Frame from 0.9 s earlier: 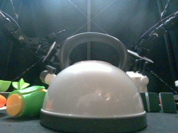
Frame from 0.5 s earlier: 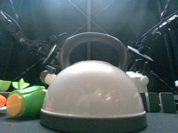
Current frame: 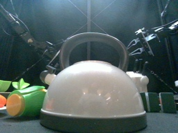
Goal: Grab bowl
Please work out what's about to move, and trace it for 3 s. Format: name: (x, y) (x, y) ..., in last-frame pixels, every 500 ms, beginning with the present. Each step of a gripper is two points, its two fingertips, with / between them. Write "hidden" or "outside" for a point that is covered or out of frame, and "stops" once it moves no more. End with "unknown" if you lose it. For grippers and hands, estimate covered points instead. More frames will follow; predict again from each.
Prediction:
robot's left gripper: (70, 71)/(75, 68) (75, 79)/(81, 77) (76, 86)/(81, 85) (74, 91)/(80, 91) (75, 92)/(81, 92) (75, 93)/(78, 93) (75, 89)/(78, 88)
robot's right gripper: (125, 48)/(129, 55) (126, 43)/(128, 53) (129, 32)/(129, 42) (131, 29)/(130, 39) stops

